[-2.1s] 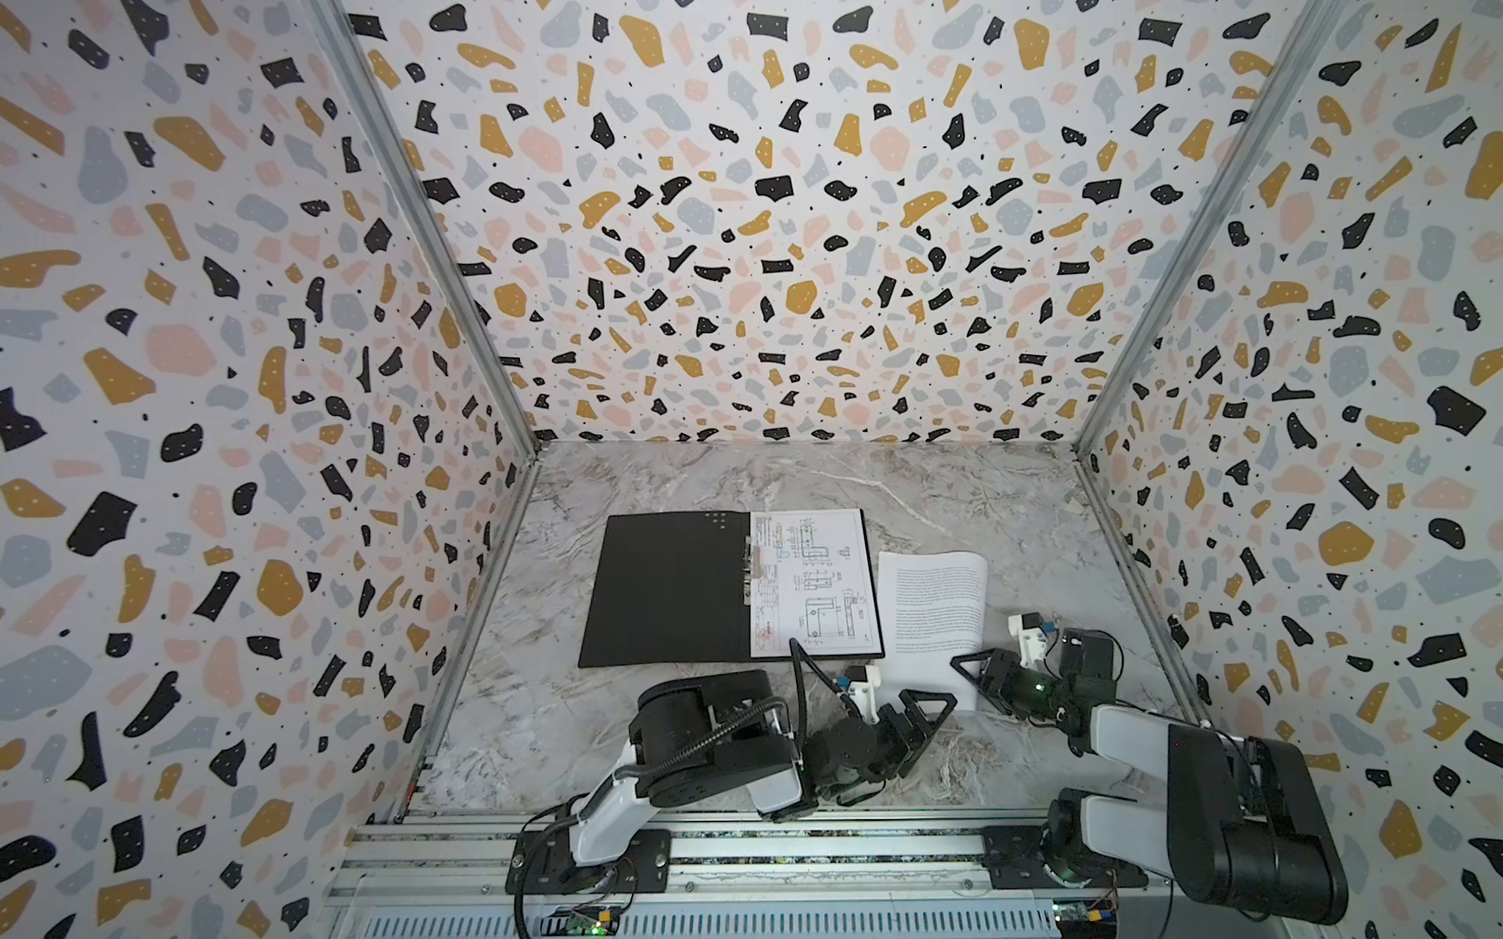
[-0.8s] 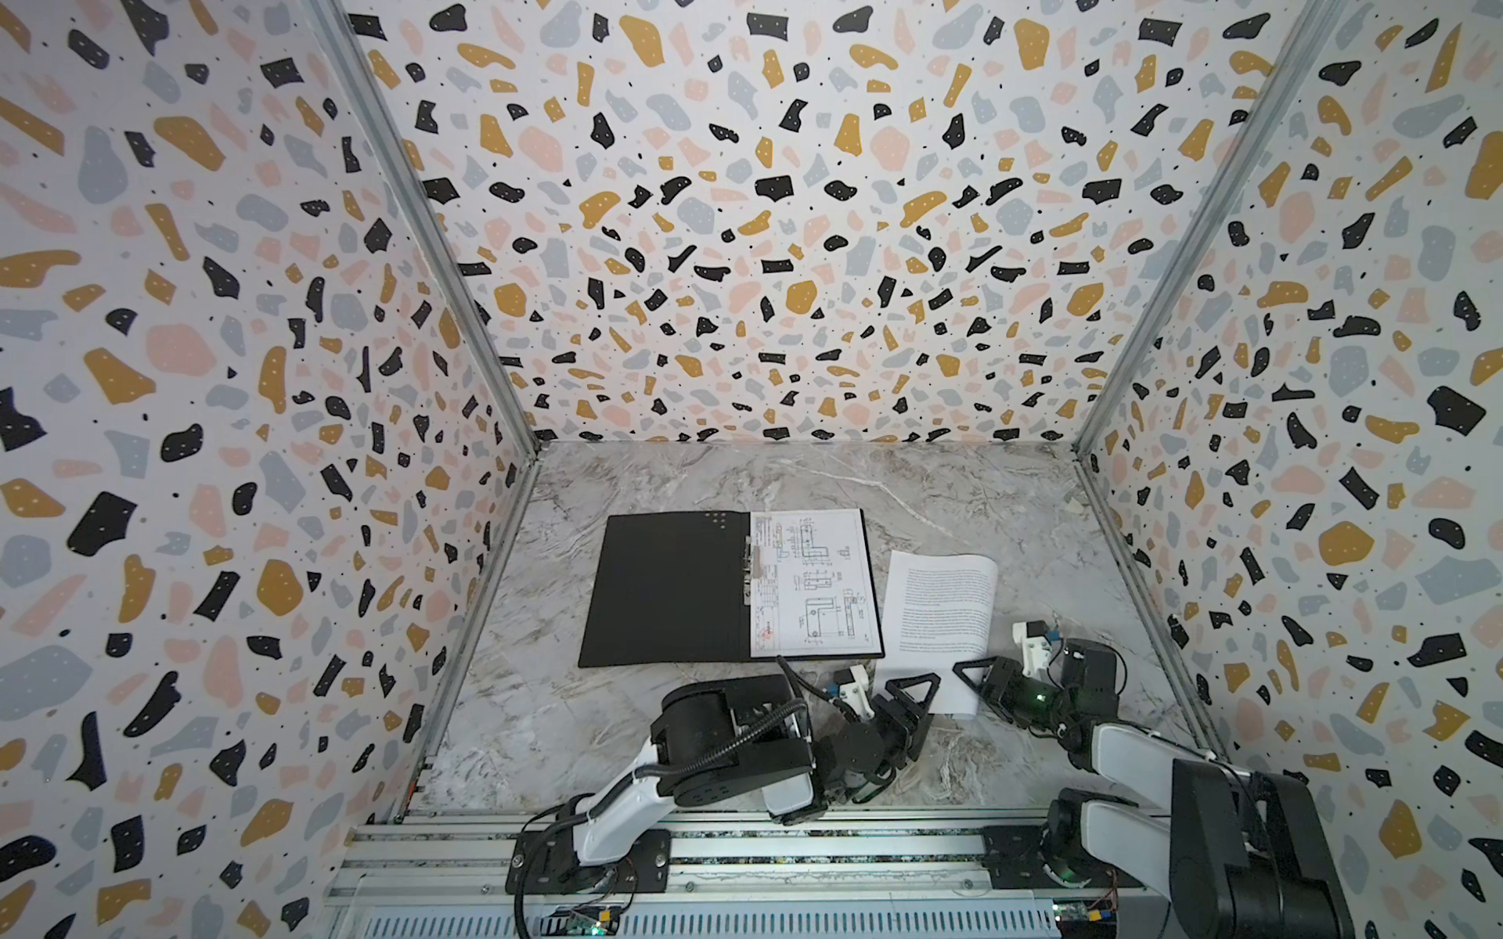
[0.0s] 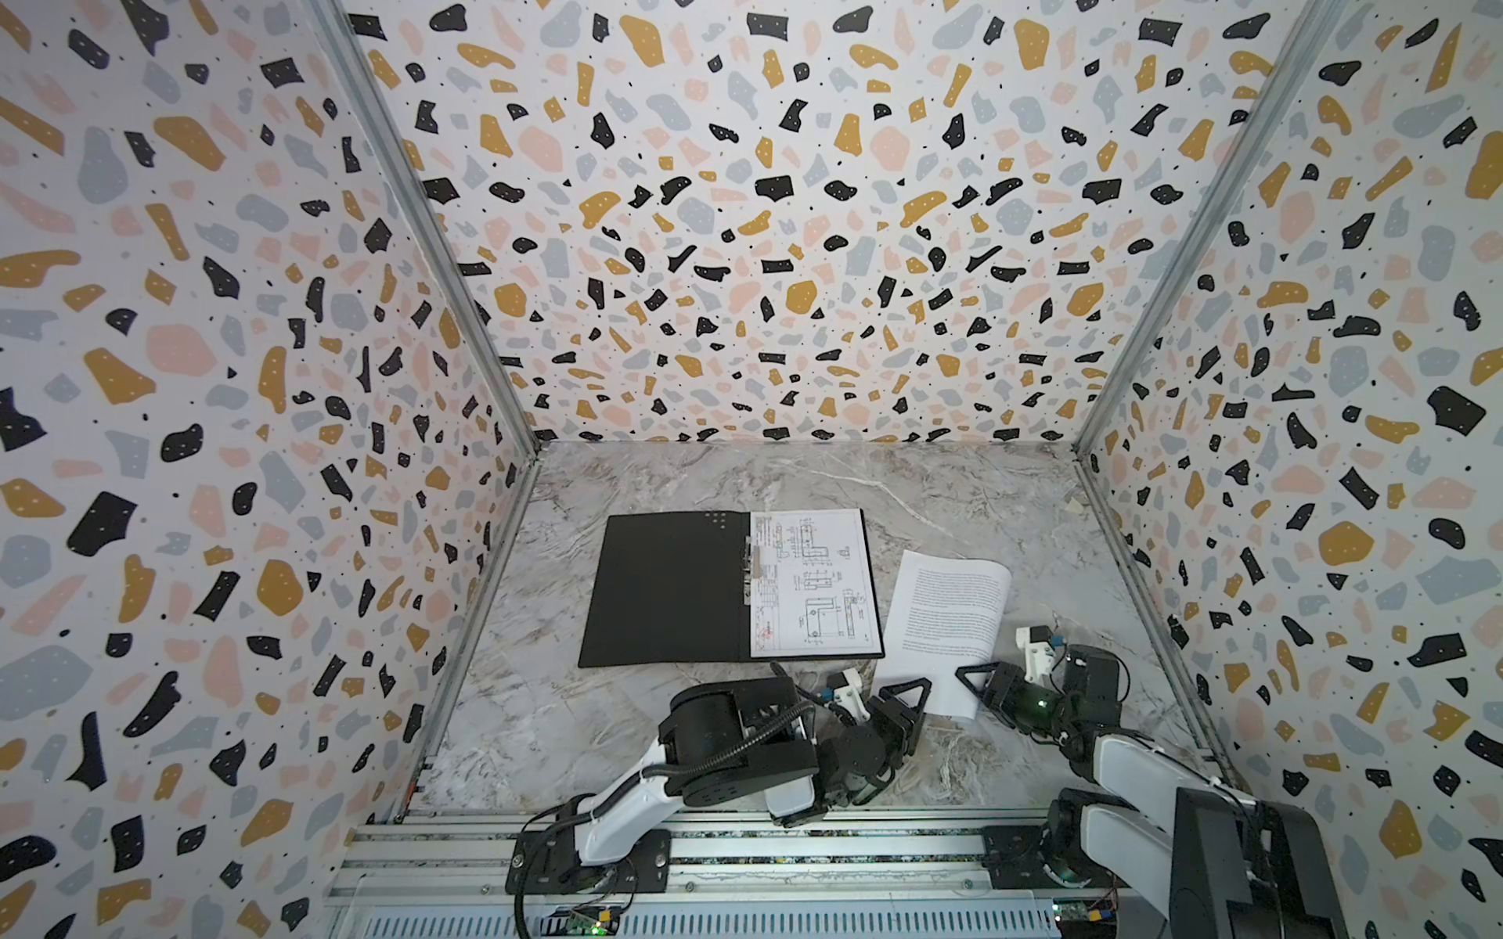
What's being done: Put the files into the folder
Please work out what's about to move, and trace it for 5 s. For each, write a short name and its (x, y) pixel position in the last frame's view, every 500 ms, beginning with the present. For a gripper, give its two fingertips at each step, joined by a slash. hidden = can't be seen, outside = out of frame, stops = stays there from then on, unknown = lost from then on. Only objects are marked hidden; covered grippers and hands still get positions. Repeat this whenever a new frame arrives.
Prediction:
white printed text sheet: (942, 631) (943, 631) (945, 632) (947, 633) (949, 631) (949, 639) (952, 644) (956, 646) (959, 645) (963, 639) (975, 631)
right gripper: (956, 669)/(961, 676) (956, 669)/(961, 676) (956, 669)/(961, 676) (956, 665)/(962, 674) (958, 655)/(965, 669) (976, 646)/(988, 670) (989, 647)/(1006, 674) (992, 651)/(1010, 676) (997, 652)/(1010, 671) (1005, 647)/(1013, 658) (1017, 631)/(1019, 639)

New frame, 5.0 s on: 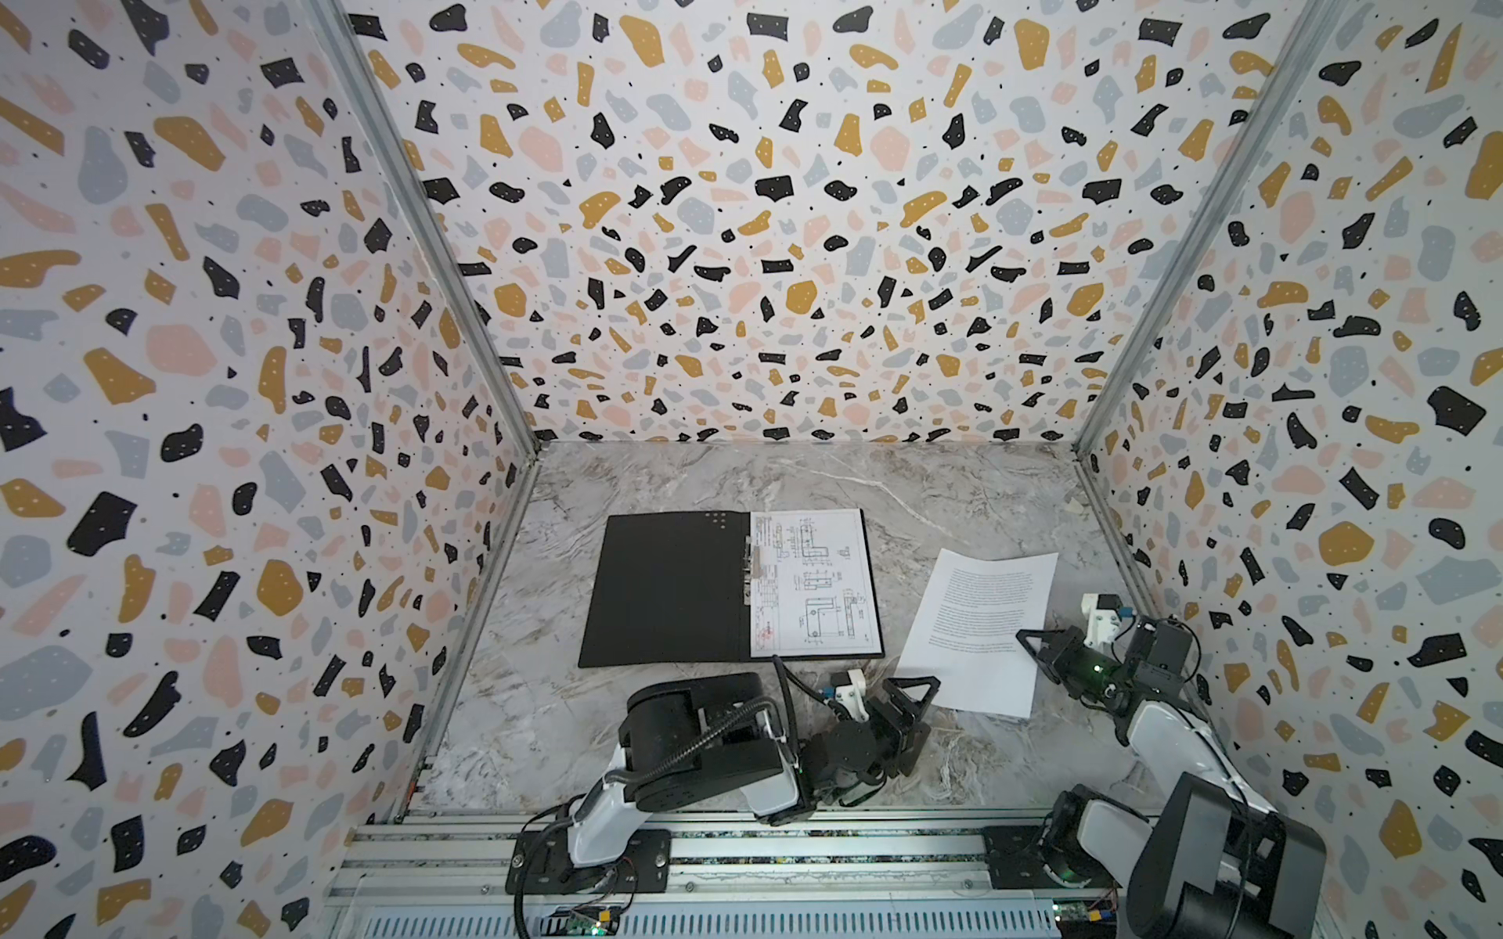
white printed text sheet: (975, 631) (972, 608) (892, 547) (812, 486) (839, 550) (838, 576) (834, 577) (838, 577) (848, 578) (854, 583) (864, 598)
open black folder: (733, 587) (733, 587) (733, 587) (733, 587) (733, 587) (733, 587) (734, 587) (741, 588) (763, 598) (777, 607) (785, 613)
left gripper: (939, 681)/(930, 725) (916, 653)/(909, 685) (817, 629)/(821, 660) (717, 606)/(734, 634) (726, 592)/(740, 620) (757, 571)/(761, 595) (779, 564)/(775, 588) (792, 563)/(782, 588) (812, 574)/(800, 598) (826, 583)/(812, 609) (832, 587)/(818, 615)
right gripper: (1017, 631)/(1019, 639) (998, 594)/(1003, 601) (920, 534)/(924, 541) (842, 474)/(845, 481) (878, 542)/(881, 548) (876, 567)/(878, 571) (872, 569)/(874, 574) (875, 570)/(878, 577) (886, 568)/(888, 575) (890, 573)/(892, 580) (901, 589)/(903, 594)

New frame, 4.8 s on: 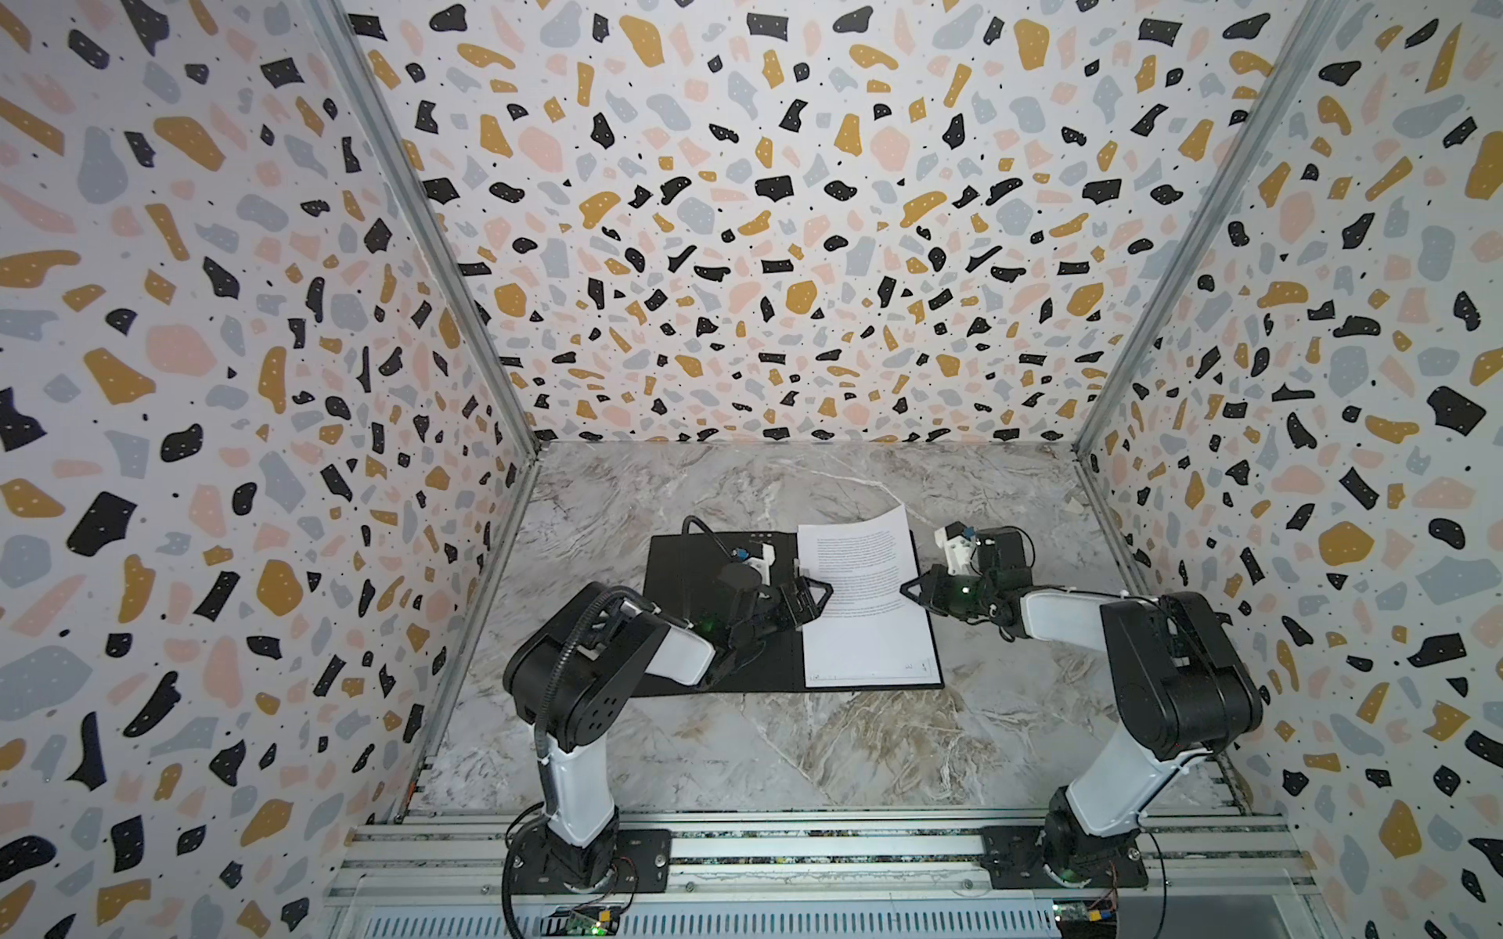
right gripper: (899, 587)/(902, 592) (903, 593)/(906, 597) (907, 599)/(910, 603) (909, 601)/(911, 606) (909, 601)/(911, 606) (909, 601)/(911, 606) (909, 601)/(911, 606) (909, 601)/(911, 606) (904, 596)/(909, 606) (907, 594)/(918, 608) (915, 591)/(929, 611)

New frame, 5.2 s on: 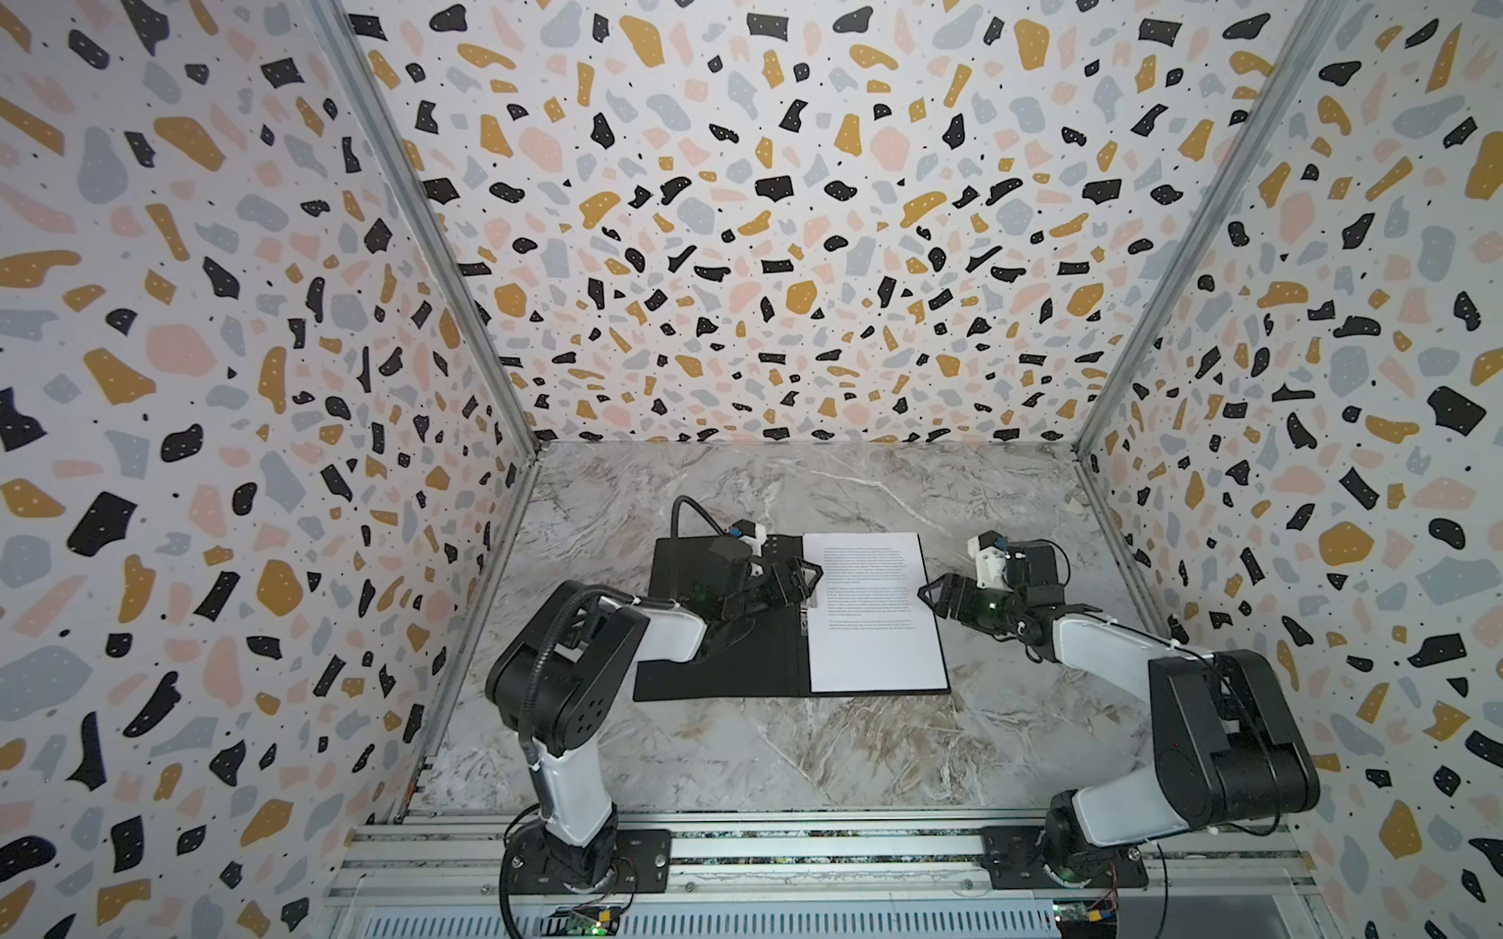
left gripper: (822, 568)/(810, 594) (829, 563)/(815, 586) (833, 553)/(815, 577) (837, 550)/(815, 575) (837, 548)/(814, 573) (833, 550)/(812, 576) (831, 553)/(810, 579) (829, 556)/(808, 582) (833, 556)/(813, 580) (833, 553)/(814, 577) (839, 543)/(817, 567)

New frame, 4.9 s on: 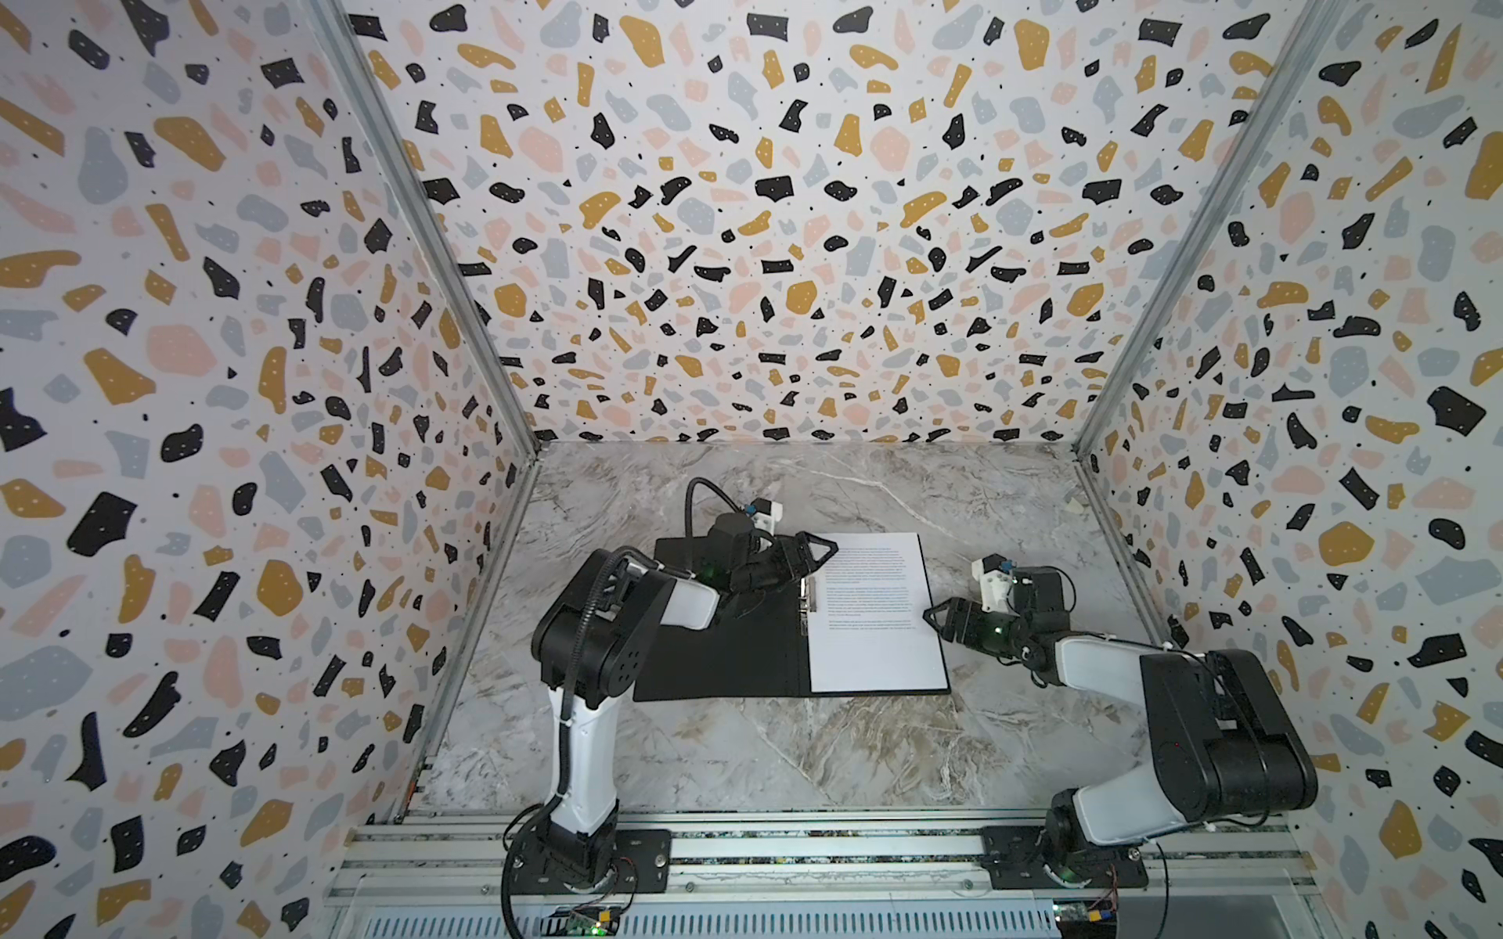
left gripper: (838, 545)/(817, 568) (841, 538)/(817, 563) (828, 539)/(805, 569) (813, 563)/(801, 585) (787, 582)/(777, 594) (796, 592)/(784, 599) (803, 594)/(791, 601) (815, 599)/(803, 606) (820, 596)/(808, 608) stops
right gripper: (923, 615)/(939, 636) (923, 615)/(939, 636) (925, 615)/(942, 639) (925, 615)/(942, 639) (925, 615)/(942, 639) (923, 615)/(942, 639) (923, 615)/(942, 639) (932, 613)/(951, 636) (937, 606)/(956, 627) (932, 596)/(954, 617) (876, 587)/(890, 608)

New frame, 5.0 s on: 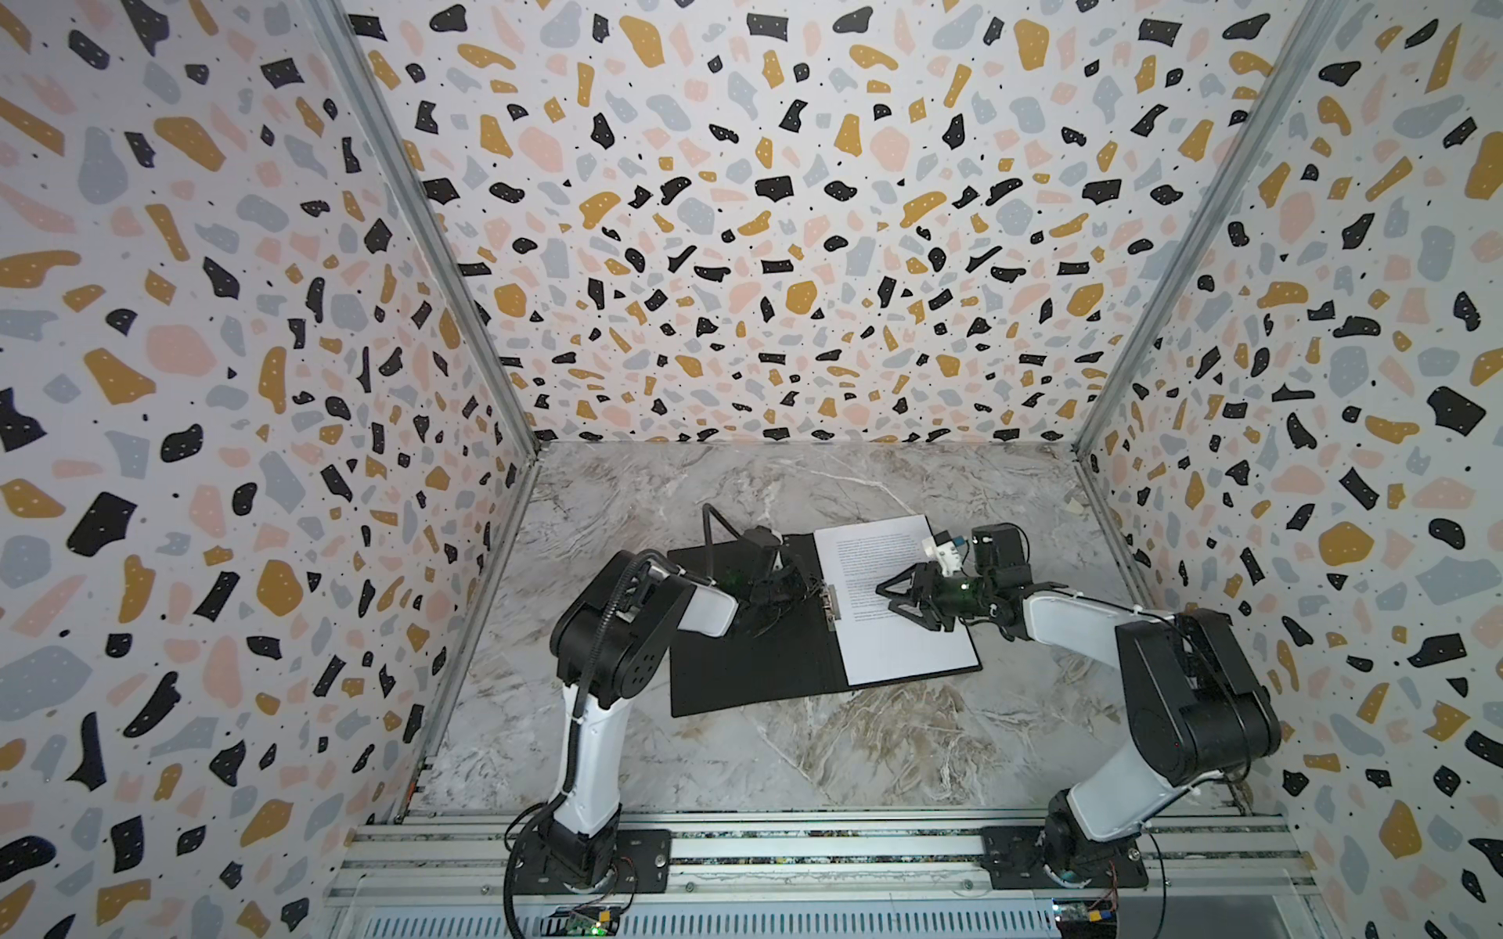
right gripper: (876, 587)/(890, 608) (836, 580)/(845, 599) (826, 584)/(833, 601) (824, 587)/(831, 601) (824, 587)/(831, 601) (824, 587)/(831, 601) (824, 591)/(829, 601) (824, 596)/(829, 603) (826, 608)/(831, 615) (829, 615)/(834, 622) (831, 622)/(836, 627)

